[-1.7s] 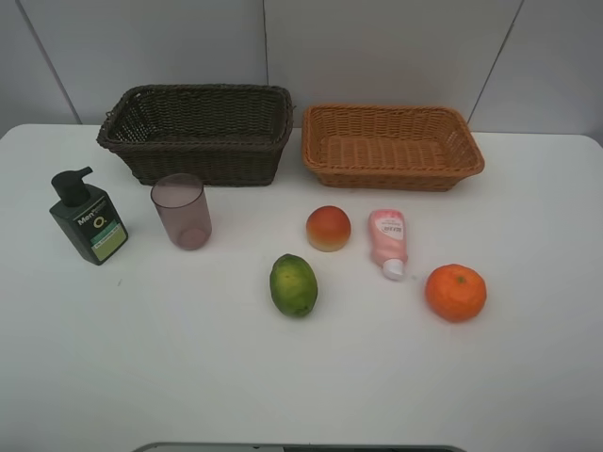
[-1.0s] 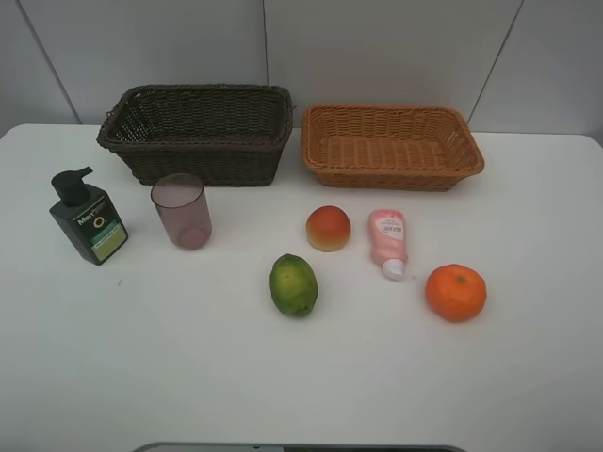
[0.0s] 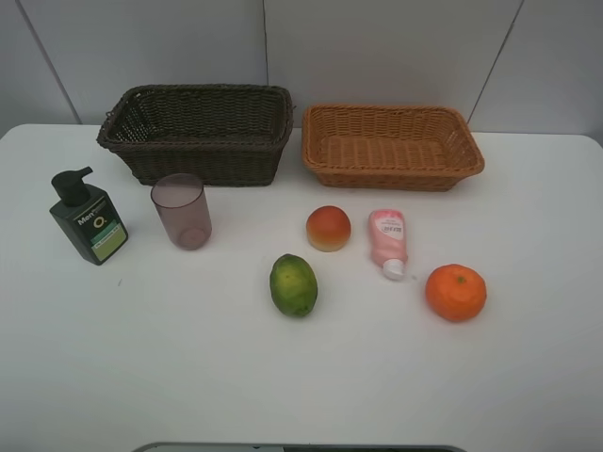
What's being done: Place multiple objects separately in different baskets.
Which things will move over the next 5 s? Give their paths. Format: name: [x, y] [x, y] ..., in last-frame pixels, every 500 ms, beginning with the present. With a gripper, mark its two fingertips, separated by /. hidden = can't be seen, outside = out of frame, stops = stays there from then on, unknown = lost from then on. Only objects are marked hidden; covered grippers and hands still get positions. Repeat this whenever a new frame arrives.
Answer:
red-yellow peach: [328, 228] [328, 228] [328, 228] [328, 228] [328, 228] [328, 228] [328, 228] [328, 228] [325, 229] [322, 228] [340, 193]
right gripper: outside outside [426, 146]/[496, 146] [378, 168]/[444, 168] [312, 193]/[377, 193] [296, 203]/[360, 204] [297, 215]/[359, 217] [293, 232]/[353, 233] [298, 237]/[348, 237] [301, 236]/[344, 236] [318, 200]/[361, 201]

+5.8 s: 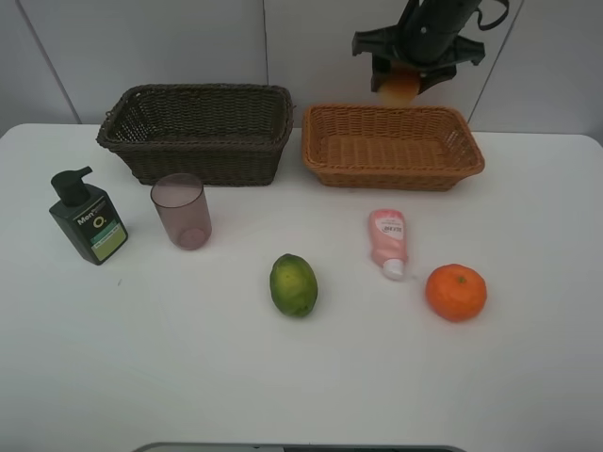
red-yellow peach: [399, 86] [395, 120] [389, 141] [384, 144] [385, 147] [386, 150] stops
orange: [455, 293] [455, 293] [455, 293] [455, 293] [455, 293] [455, 293] [456, 293] [458, 294] [457, 281] [455, 234] [449, 140]
right gripper: [375, 90]/[419, 91] [374, 124]/[416, 123] [373, 138]/[420, 136] [378, 152]/[439, 151] [394, 204]/[459, 204] [411, 256]/[480, 257] [421, 291]/[491, 292] [424, 301]/[488, 300] [423, 290]/[487, 287] [420, 245]/[483, 239] [417, 148]/[476, 144]

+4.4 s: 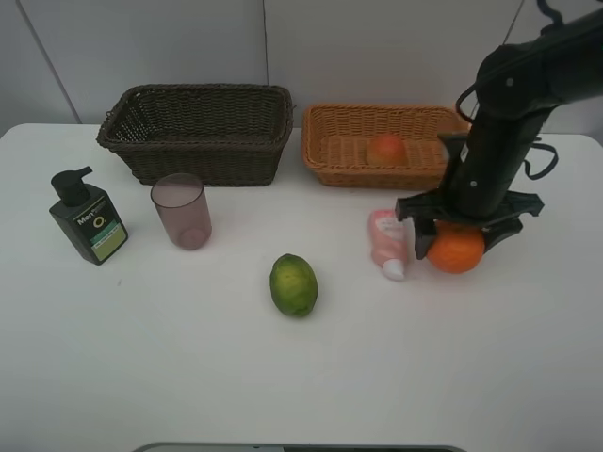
orange: [455, 246] [451, 144] [434, 133] [432, 139] [427, 147] stops
right gripper: [420, 258]/[483, 251] [418, 153]/[478, 148] [406, 139]/[458, 137] [406, 146]/[456, 143] [405, 143]/[460, 139] [377, 150]/[439, 139] [318, 207]/[384, 186] [277, 264]/[346, 243] [266, 285]/[336, 267] [264, 292]/[326, 277] [270, 287]/[324, 272]

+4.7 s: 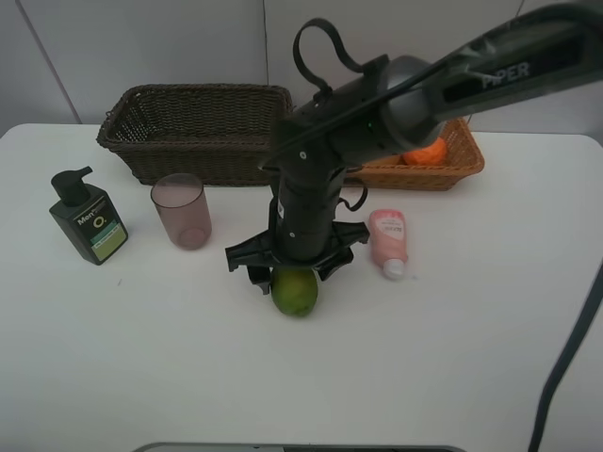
green lime: [294, 285] [300, 274] [305, 262] [326, 185] [350, 132] [351, 128] [346, 131] [343, 141] [333, 141] stops
right gripper: [266, 294]/[322, 280] [272, 282]/[326, 267] [278, 271]/[329, 254] [299, 192]/[350, 178] [329, 134]/[372, 129] [330, 128]/[372, 126] [327, 130]/[366, 129] [329, 139]/[381, 139] [347, 161]/[407, 159] [355, 221]/[415, 217] [355, 242]/[413, 238]

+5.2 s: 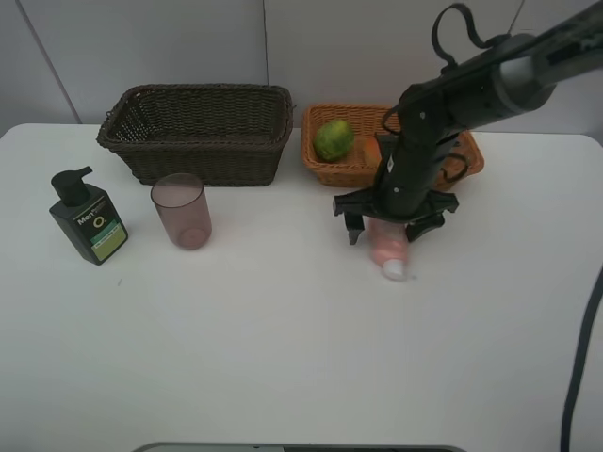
pink bottle with white cap: [388, 243] [386, 244] [386, 244] [367, 196] [297, 113] [228, 51] [227, 80] [231, 103] [224, 121] [213, 132] [205, 135]
right gripper: [352, 244]/[410, 241] [364, 249]/[402, 245] [364, 249]/[402, 245] [342, 199]/[384, 193] [270, 109]/[316, 104] [210, 42]/[251, 46] [213, 90]/[241, 86] [217, 110]/[243, 101] [216, 116]/[243, 105] [232, 109]/[272, 105] [320, 128]/[376, 133]

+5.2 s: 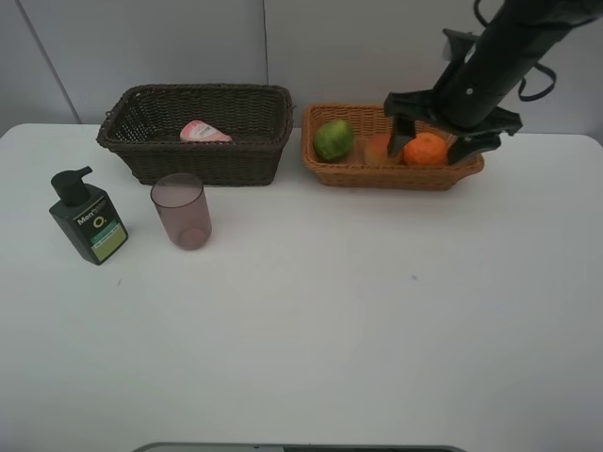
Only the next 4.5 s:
right gripper: [391, 155]/[450, 163] [530, 145]/[601, 147] outside outside outside outside outside outside outside outside

